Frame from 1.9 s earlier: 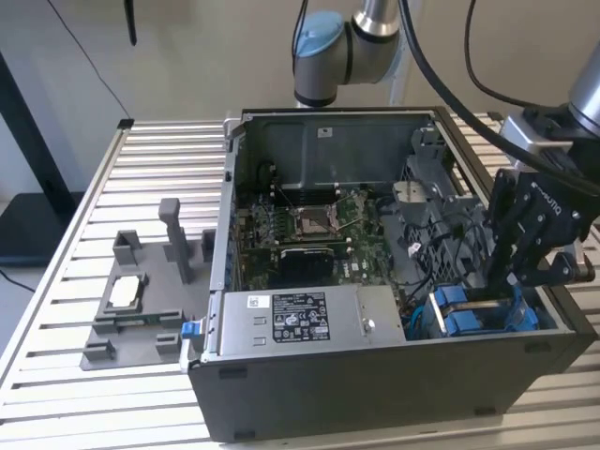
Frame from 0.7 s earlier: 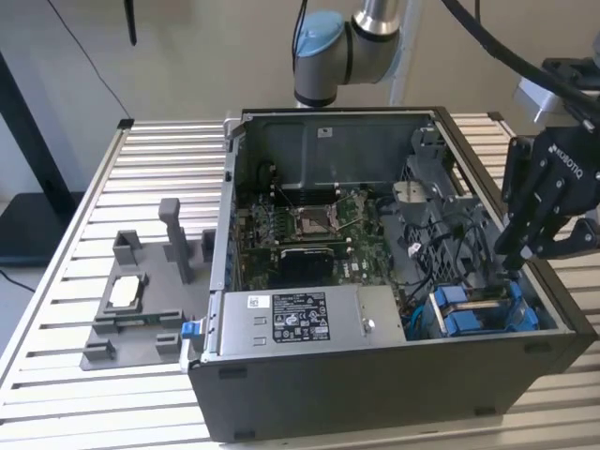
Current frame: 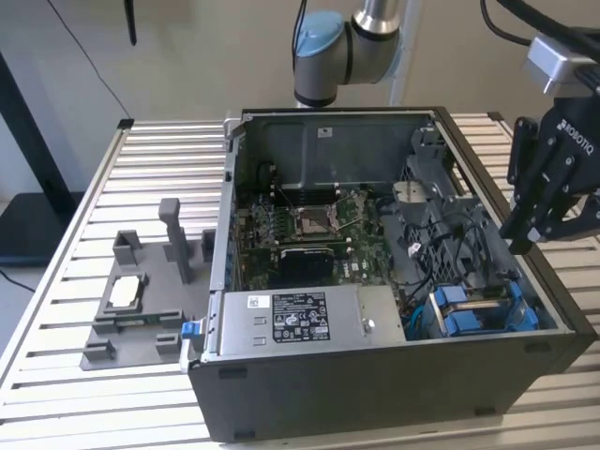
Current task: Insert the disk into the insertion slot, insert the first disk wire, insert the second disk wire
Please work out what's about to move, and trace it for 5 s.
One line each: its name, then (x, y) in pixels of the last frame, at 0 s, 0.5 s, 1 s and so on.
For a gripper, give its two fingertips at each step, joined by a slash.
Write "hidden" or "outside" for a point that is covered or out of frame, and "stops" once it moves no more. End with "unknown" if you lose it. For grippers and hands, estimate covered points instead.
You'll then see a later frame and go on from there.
black Robotiq gripper: (517, 252)/(504, 234) (519, 249)/(506, 231) (517, 246)/(504, 229) (507, 243)/(495, 226) (493, 239)/(481, 222) (481, 236)/(470, 220) (470, 233)/(460, 218) (460, 232)/(452, 217) (453, 232)/(445, 217) stops

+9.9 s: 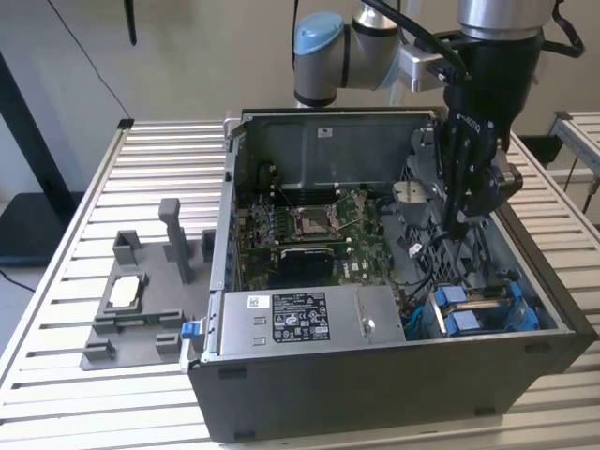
black Robotiq gripper: (455, 238)/(448, 228) (454, 238)/(448, 228) (454, 239)/(447, 230) (454, 240)/(448, 232) (454, 242)/(449, 234) (455, 245)/(450, 237) (459, 253)/(455, 245) (461, 259)/(456, 251) (462, 262)/(457, 253) stops

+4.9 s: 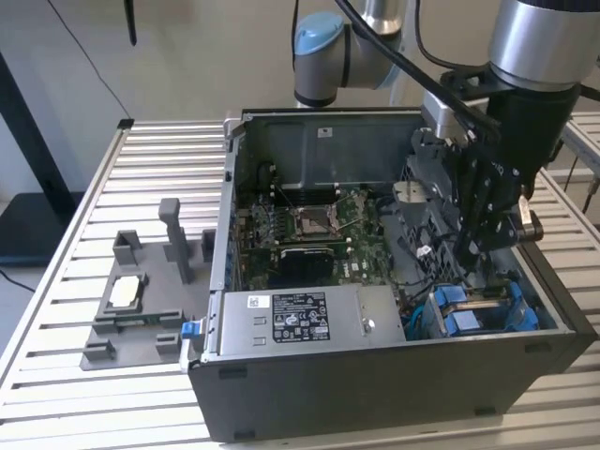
black Robotiq gripper: (464, 265)/(459, 257) (465, 267)/(461, 259) (467, 269)/(462, 261) (469, 270)/(464, 262) (472, 274)/(467, 265) (473, 276)/(468, 268) (474, 278)/(469, 270) (476, 281)/(472, 273) (477, 284)/(473, 276) stops

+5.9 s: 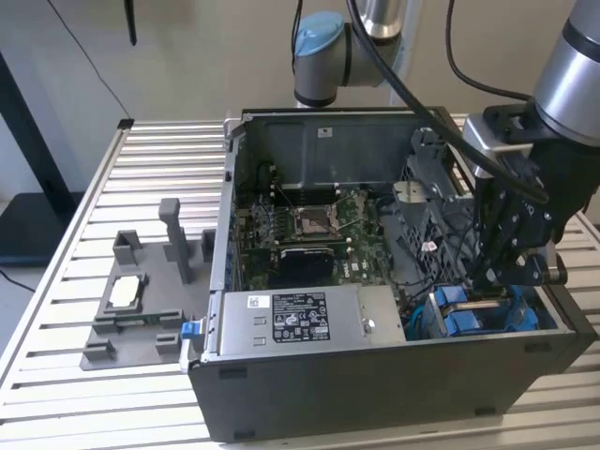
black Robotiq gripper: (478, 290)/(473, 281) (478, 290)/(473, 282) (477, 291)/(472, 282) (477, 291)/(472, 283) (476, 292)/(472, 283) (476, 292)/(471, 284) (476, 294)/(471, 283) (477, 295)/(471, 280) (481, 291)/(473, 274) (485, 282)/(477, 265) (491, 271)/(482, 254)

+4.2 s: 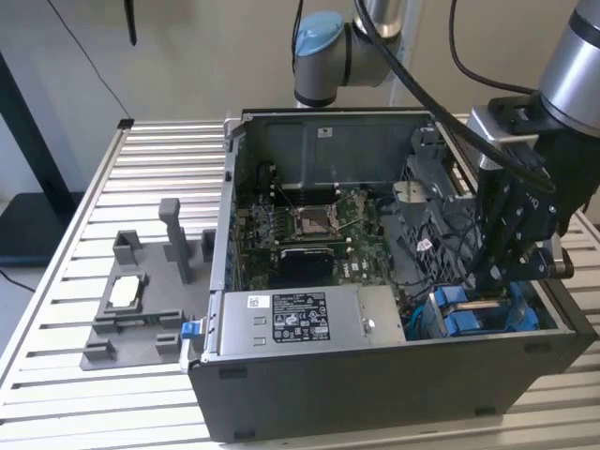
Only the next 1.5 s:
black Robotiq gripper: (482, 289)/(473, 271) (488, 277)/(479, 260) (492, 269)/(484, 251) (496, 262)/(487, 244)

